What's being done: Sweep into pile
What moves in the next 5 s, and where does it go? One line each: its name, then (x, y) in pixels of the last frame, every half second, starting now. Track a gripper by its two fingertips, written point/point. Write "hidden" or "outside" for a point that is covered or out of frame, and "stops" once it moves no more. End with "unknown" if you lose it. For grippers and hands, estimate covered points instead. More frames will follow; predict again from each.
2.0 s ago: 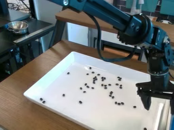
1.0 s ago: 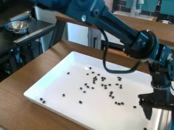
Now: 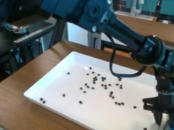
silver metal bar: (163, 121) (141, 119) (118, 114) (97, 109) (76, 103) (85, 102) (115, 104) (146, 106) (144, 103) (134, 98) (119, 93)
black beans: (99, 88) (98, 88) (96, 88) (92, 87) (89, 87) (87, 87) (87, 87) (87, 87) (87, 87) (87, 87) (86, 86)
black robot gripper: (159, 125)/(172, 128) (137, 118)/(149, 121) (113, 112)/(124, 114) (93, 106)/(103, 108) (72, 99)/(83, 102) (82, 99)/(92, 101) (111, 102)/(122, 104) (141, 106)/(152, 107) (139, 102)/(151, 103) (130, 97)/(141, 97) (115, 92)/(125, 92)

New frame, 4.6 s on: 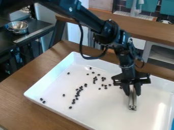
silver metal bar: (132, 97) (116, 92) (98, 90) (78, 91) (73, 92) (88, 89) (106, 84) (104, 82) (102, 81) (94, 81) (81, 83)
black beans: (87, 87) (85, 86) (80, 86) (71, 87) (64, 88) (61, 89) (61, 89) (61, 89) (61, 89) (60, 89) (59, 89)
black robot gripper: (128, 96)/(139, 96) (112, 92)/(122, 91) (94, 89)/(104, 88) (74, 91)/(84, 89) (68, 91)/(78, 90) (83, 89)/(93, 86) (102, 84)/(112, 81) (100, 83)/(109, 80) (98, 81)/(107, 79) (89, 82)/(98, 78) (76, 84)/(85, 80)

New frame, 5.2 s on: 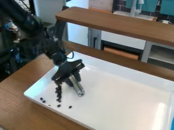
silver metal bar: (76, 85) (68, 92) (94, 95) (125, 99) (136, 113) (147, 127) (133, 126) (112, 120) (92, 114) (85, 108) (77, 101)
black beans: (59, 90) (55, 93) (54, 93) (54, 93) (54, 93) (54, 93) (54, 94) (53, 94) (53, 95) (52, 96) (51, 97)
black robot gripper: (71, 87)/(80, 82) (61, 94)/(70, 88) (88, 96)/(97, 91) (119, 100)/(129, 96) (129, 114)/(140, 111) (140, 127)/(152, 127) (127, 125)/(139, 125) (107, 118)/(119, 119) (88, 112)/(99, 113) (81, 105)/(91, 106) (73, 98)/(84, 98)

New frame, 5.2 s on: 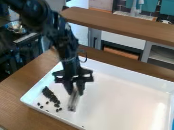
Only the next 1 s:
silver metal bar: (74, 99) (98, 99) (98, 111)
black robot gripper: (70, 95)/(81, 96) (93, 97)/(104, 96) (93, 108)/(104, 108)

